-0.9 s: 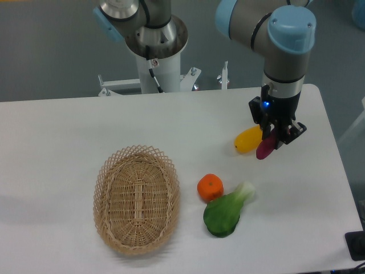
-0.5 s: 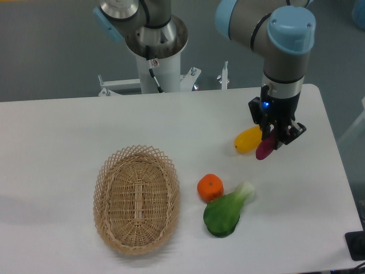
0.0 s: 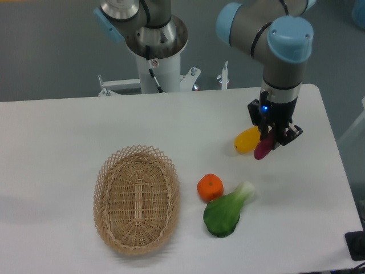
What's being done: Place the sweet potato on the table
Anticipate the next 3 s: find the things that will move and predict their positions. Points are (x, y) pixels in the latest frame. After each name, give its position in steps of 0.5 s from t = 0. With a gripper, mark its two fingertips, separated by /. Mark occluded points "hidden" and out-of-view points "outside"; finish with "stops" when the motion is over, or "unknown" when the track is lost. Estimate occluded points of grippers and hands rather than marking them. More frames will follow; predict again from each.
purple sweet potato: (266, 146) (274, 165) (272, 172) (269, 170) (268, 168) stops
gripper: (274, 144)/(265, 138) (281, 162)/(274, 156) (279, 173)/(272, 168) (275, 174)/(264, 166) (287, 173)/(263, 156) (303, 153)/(275, 135) (301, 123)/(273, 102)

